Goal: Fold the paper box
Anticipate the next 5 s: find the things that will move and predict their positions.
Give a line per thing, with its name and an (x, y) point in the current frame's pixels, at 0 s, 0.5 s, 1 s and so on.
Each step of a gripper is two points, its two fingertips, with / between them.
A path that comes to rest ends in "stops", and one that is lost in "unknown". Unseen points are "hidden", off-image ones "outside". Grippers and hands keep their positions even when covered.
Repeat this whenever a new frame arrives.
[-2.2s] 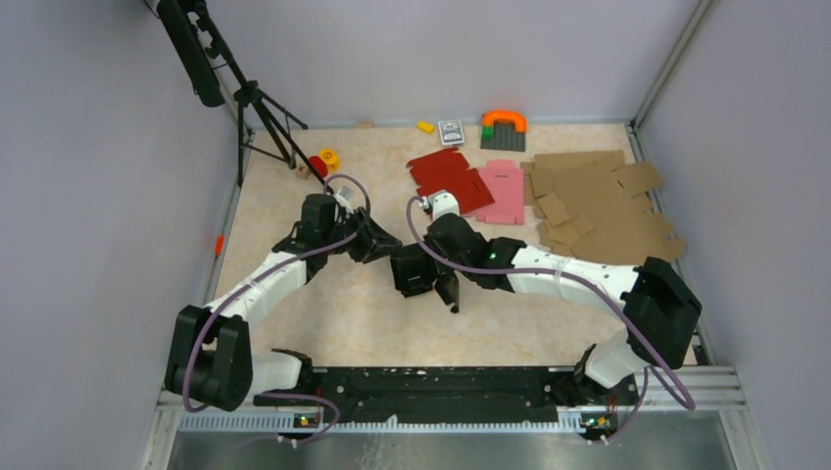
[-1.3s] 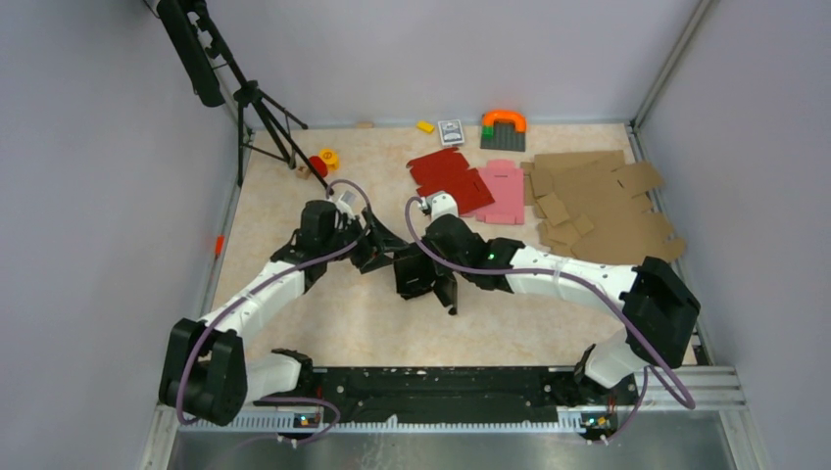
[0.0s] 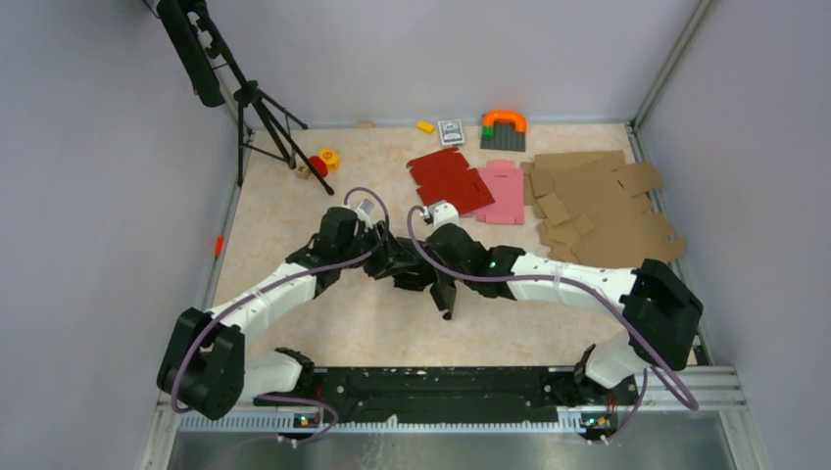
robot's left gripper: (408, 267)/(417, 260) (393, 263)/(416, 251) (393, 245)/(412, 224) (403, 246)/(408, 239) (404, 251)/(408, 244) (407, 254)/(413, 246) (413, 262)/(422, 252) (381, 255)/(402, 238) (375, 239)/(401, 221) (393, 243)/(417, 231) (397, 252)/(415, 241)
robot's right gripper: (435, 264)/(438, 262) (437, 264)/(440, 262) (437, 264)/(440, 263) (436, 265)/(439, 264) (432, 260)/(435, 260) (437, 252)/(437, 252) stops

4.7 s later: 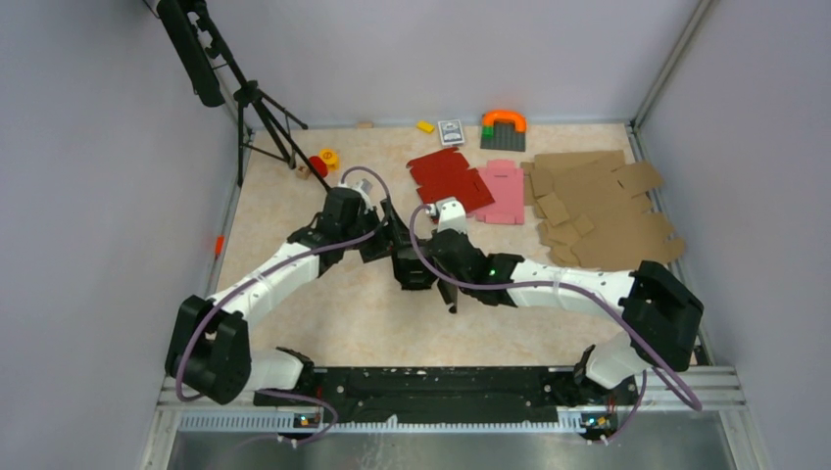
robot's left gripper: (394, 251)/(417, 239) (395, 251)/(411, 241) (393, 249)/(404, 242) (393, 251)/(404, 245) (395, 252)/(405, 247) (401, 243)/(416, 235) (414, 232)/(418, 230) (419, 227)/(419, 227) (391, 233)/(421, 223) (398, 247)/(429, 238) (398, 241)/(422, 232)
robot's right gripper: (440, 250)/(440, 250) (436, 253)/(436, 252) (431, 256)/(434, 255) (428, 264)/(437, 261) (436, 262)/(436, 261) (442, 245)/(443, 245) (452, 247)/(453, 246) stops

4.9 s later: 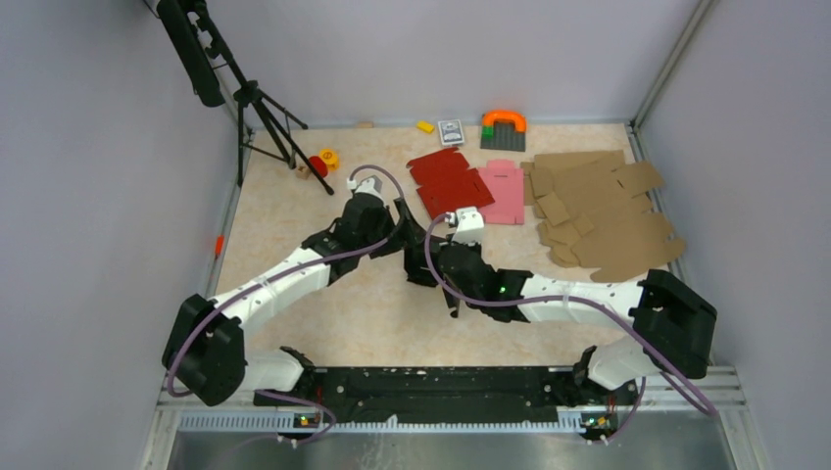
black paper box: (430, 267) (427, 267) (426, 266) (415, 270) (379, 284) (378, 284) (378, 284) (381, 284) (392, 285) (403, 285) (417, 288)
robot's left gripper: (396, 242)/(424, 233) (410, 243)/(424, 236) (412, 241)/(421, 236) (410, 240)/(416, 237) (409, 256)/(413, 255) (415, 258)/(420, 256) (342, 250)/(363, 239) (331, 268)/(349, 258) (347, 270)/(353, 265) (358, 270)/(363, 267) (383, 288)/(395, 283)
robot's right gripper: (449, 250)/(450, 249) (447, 250)/(448, 250) (443, 250)/(444, 250) (429, 259)/(445, 255) (429, 255)/(450, 248) (432, 288)/(449, 283) (432, 272)/(446, 271) (417, 265)/(427, 264) (409, 263)/(417, 263) (410, 266)/(418, 266) (435, 265)/(440, 264)

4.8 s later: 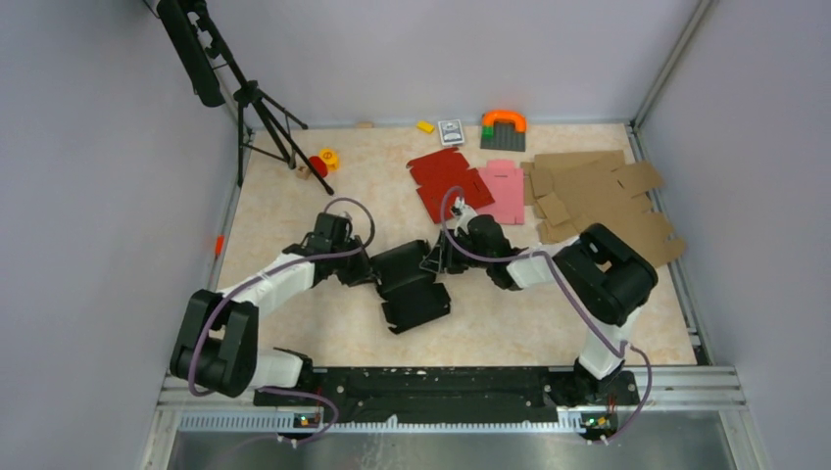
black paper box: (409, 286) (426, 291) (435, 295) (434, 295) (438, 288) (432, 280) (430, 278) (438, 278) (445, 280) (448, 285) (454, 289)
robot's left gripper: (375, 278)/(380, 276) (369, 273)/(395, 267) (391, 254)/(408, 254) (402, 262)/(414, 263) (407, 269)/(407, 269) (392, 265)/(392, 265) (399, 250)/(399, 250) (421, 246)/(421, 246) (425, 248)/(425, 248) (430, 251)/(430, 251) (432, 254)/(432, 254)
robot's right gripper: (420, 265)/(428, 264) (445, 269)/(450, 267) (450, 260)/(451, 258) (447, 262)/(448, 260) (443, 265)/(451, 259) (459, 268)/(489, 264) (459, 279)/(479, 287) (455, 278)/(467, 285) (479, 275)/(488, 279) (478, 283)/(480, 284) (464, 283)/(464, 283)

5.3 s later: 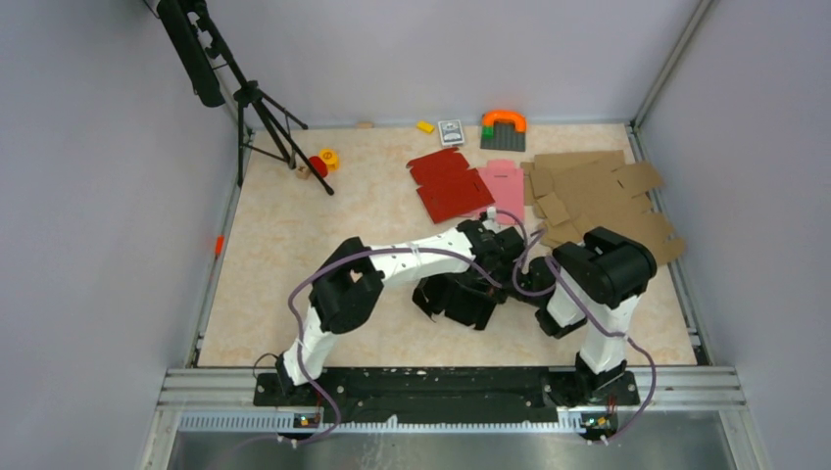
black paper box: (458, 292) (461, 292) (469, 291) (471, 291) (471, 291) (473, 291) (483, 295) stops
robot's left gripper: (435, 265)/(435, 265) (430, 271)/(443, 276) (443, 280)/(455, 277) (451, 275)/(458, 272) (446, 280)/(453, 278) (453, 280)/(459, 280) (463, 283)/(469, 284) stops
robot's right gripper: (462, 281)/(462, 282) (464, 284)/(464, 284) (466, 283)/(466, 284) (466, 284)/(466, 284) (467, 283)/(467, 283) (467, 283)/(467, 283) (467, 283)/(468, 283) (476, 277)/(477, 278) (494, 277)/(514, 285) (517, 303)/(529, 309) (511, 296)/(521, 301)

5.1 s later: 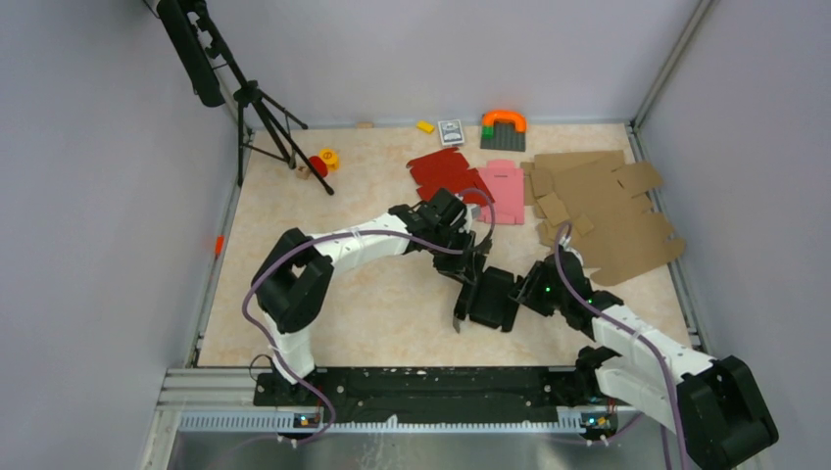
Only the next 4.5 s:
robot's right gripper: (510, 295)/(520, 300) (509, 294)/(519, 299) (517, 297)/(524, 300) (515, 298)/(518, 299) (506, 296)/(520, 302) (512, 276)/(521, 278) (501, 259)/(501, 259) (486, 253)/(486, 253) (482, 256)/(483, 256) (481, 262)/(481, 262)

